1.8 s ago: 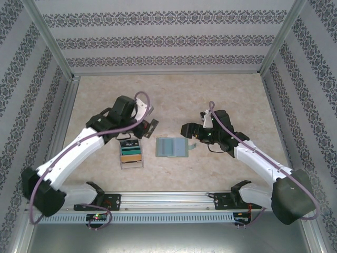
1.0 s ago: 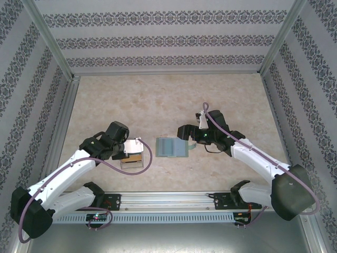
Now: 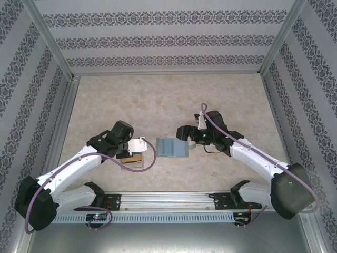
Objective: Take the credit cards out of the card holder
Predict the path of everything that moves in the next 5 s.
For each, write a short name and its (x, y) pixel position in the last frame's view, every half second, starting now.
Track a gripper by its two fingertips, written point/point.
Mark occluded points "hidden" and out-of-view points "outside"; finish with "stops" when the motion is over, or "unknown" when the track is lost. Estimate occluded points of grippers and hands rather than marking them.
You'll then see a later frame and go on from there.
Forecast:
robot's left gripper: (132, 145)/(132, 145) (132, 145)/(132, 145) (132, 141)/(132, 146) (129, 136)/(131, 143) (128, 119)/(138, 137) (141, 120)/(154, 125) (153, 139)/(160, 138) (157, 147)/(163, 146) (160, 148)/(166, 147) (163, 148)/(171, 146) (167, 147)/(176, 145)
robot's right gripper: (176, 133)/(189, 135) (176, 132)/(189, 135) (176, 133)/(189, 135) (175, 133)/(188, 136) (175, 135)/(188, 137) (180, 141)/(186, 141) (186, 148)/(188, 148) stops

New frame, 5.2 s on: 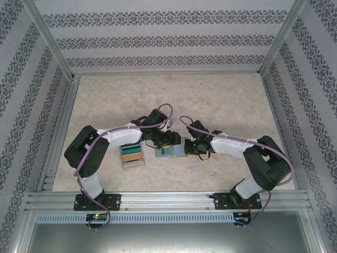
teal credit card: (166, 147) (167, 147) (168, 147) (168, 147) (168, 147) (170, 147) (172, 147) stops
robot's left gripper: (172, 146)/(181, 144) (177, 144)/(184, 143) (163, 141)/(164, 141) (162, 146)/(162, 146) (162, 146)/(162, 146) (162, 147)/(163, 146) (167, 149)/(168, 149) stops
robot's right gripper: (186, 149)/(187, 149) (188, 148)/(190, 148) (177, 143)/(178, 143) (172, 145)/(174, 146) (172, 145)/(172, 145) (176, 145)/(177, 146) (175, 145)/(177, 146) (174, 145)/(176, 146) (174, 145)/(176, 146) (173, 145)/(177, 146) (175, 145)/(179, 146)

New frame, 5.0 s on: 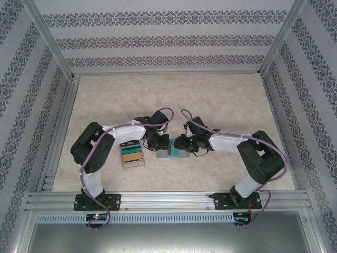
teal credit card: (173, 148) (175, 147) (177, 144) (180, 137) (179, 129) (177, 130) (163, 133) (147, 134) hidden hidden hidden
robot's left gripper: (166, 150)/(167, 150) (166, 150)/(167, 150) (166, 149)/(169, 149) (171, 135)/(177, 132) (175, 132)/(179, 129) (177, 129)/(177, 129) (162, 132)/(162, 132) (137, 139)/(137, 139) (128, 149)/(128, 150) (130, 151)/(130, 151) (130, 148)/(131, 154)
robot's right gripper: (175, 145)/(179, 146) (175, 146)/(176, 146) (182, 143)/(182, 143) (185, 134)/(185, 134) (183, 128)/(183, 128) (181, 129)/(185, 133) (181, 129)/(191, 136) (179, 130)/(190, 136) (178, 131)/(189, 137) stops

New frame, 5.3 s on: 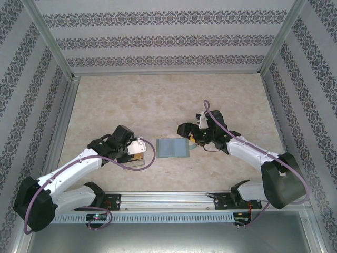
robot's left gripper: (129, 147)/(131, 153) (127, 140)/(130, 148) (127, 127)/(137, 144) (144, 129)/(156, 131) (154, 142)/(160, 141) (158, 147)/(164, 146) (160, 149)/(166, 148) (162, 149)/(171, 146) (167, 147)/(176, 145) (169, 144)/(178, 141) (157, 148)/(166, 145)
robot's right gripper: (177, 130)/(187, 136) (176, 131)/(187, 136) (176, 133)/(187, 138) (181, 144)/(186, 145) (185, 148)/(187, 148) stops

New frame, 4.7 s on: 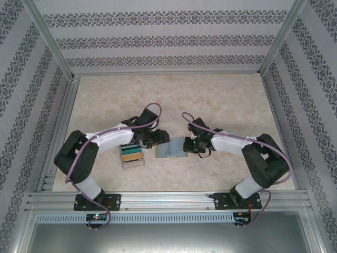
robot's left gripper: (159, 144)/(168, 142) (157, 149)/(166, 146) (157, 147)/(165, 145) (158, 148)/(167, 146) (160, 149)/(169, 146) (162, 149)/(172, 146) (163, 149)/(174, 145) (165, 149)/(176, 146) (165, 149)/(176, 146) (163, 148)/(174, 145) (163, 147)/(174, 144)

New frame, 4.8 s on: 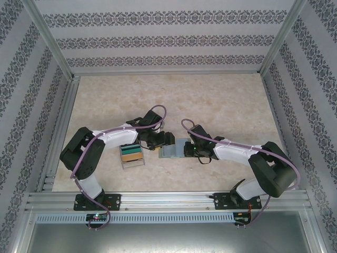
robot's left gripper: (163, 147)/(174, 144) (164, 149)/(175, 146) (167, 149)/(178, 145) (169, 149)/(180, 145) (176, 143)/(187, 140) (177, 145)/(188, 142) (167, 142)/(169, 142) (166, 147)/(168, 146) stops
robot's right gripper: (185, 150)/(186, 150) (185, 150)/(186, 150) (183, 149)/(184, 149) (182, 148)/(185, 149) (191, 149)/(195, 150) (192, 149)/(196, 149) (177, 144)/(179, 144) (174, 146)/(176, 146) (173, 147)/(175, 147) (173, 147)/(174, 147) (176, 147)/(177, 147)

